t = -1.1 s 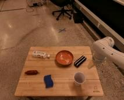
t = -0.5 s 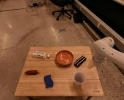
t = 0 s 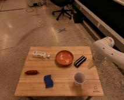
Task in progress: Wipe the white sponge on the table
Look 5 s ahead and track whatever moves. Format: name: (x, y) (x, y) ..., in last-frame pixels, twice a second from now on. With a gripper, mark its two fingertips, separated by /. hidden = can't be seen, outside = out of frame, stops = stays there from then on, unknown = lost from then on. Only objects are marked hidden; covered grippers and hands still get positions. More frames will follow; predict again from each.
robot's right gripper: (101, 64)/(88, 68) (101, 64)/(88, 68) (101, 64)/(88, 68) (98, 63)/(85, 68) (82, 63)/(70, 68) (69, 67)/(56, 73) (61, 73)/(48, 80) (61, 73)/(48, 80) (58, 73)/(45, 79) (54, 76)/(42, 83) (52, 78)/(40, 85)

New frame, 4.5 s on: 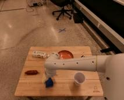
blue sponge: (49, 81) (49, 81) (50, 82) (53, 84) (56, 85) (55, 86) (49, 85) (46, 83) (46, 78) (50, 76) (56, 78)
robot's right gripper: (54, 76)/(42, 83) (52, 78)/(40, 85) (50, 80)/(45, 83) (55, 79)/(52, 80) (59, 82)/(56, 84) (54, 86)/(51, 88) (48, 86)/(45, 88) (43, 82)/(40, 84) (43, 77)/(41, 80) (50, 75)/(47, 77) (57, 77)/(51, 81)

